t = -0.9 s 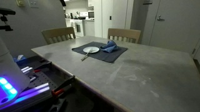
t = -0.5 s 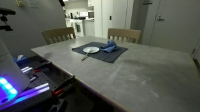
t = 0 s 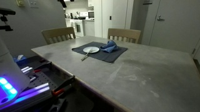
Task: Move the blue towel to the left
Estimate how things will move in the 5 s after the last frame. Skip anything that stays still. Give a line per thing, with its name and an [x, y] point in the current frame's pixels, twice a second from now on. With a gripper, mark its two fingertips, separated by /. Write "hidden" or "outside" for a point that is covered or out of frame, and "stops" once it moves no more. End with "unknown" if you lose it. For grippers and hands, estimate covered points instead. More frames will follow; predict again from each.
gripper: [74, 1]/[66, 7] [85, 13]/[75, 16] [91, 19]/[81, 21] [92, 21]/[82, 22] [103, 26]/[93, 27] [108, 39]/[99, 39] [108, 41]/[99, 40] [111, 45]/[103, 44] [112, 46]/[104, 45] [113, 49]/[105, 47] [110, 49]/[106, 48]

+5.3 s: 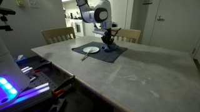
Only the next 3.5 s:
blue towel: [109, 47] [106, 43] [100, 40] [94, 40] [92, 40] stops
gripper: [109, 48]/[107, 48] [106, 45]/[105, 44] [99, 41]/[98, 41] [91, 41]/[90, 41] [91, 40]/[90, 40] [91, 43]/[90, 42] [92, 40]/[88, 39] [94, 34]/[86, 31]

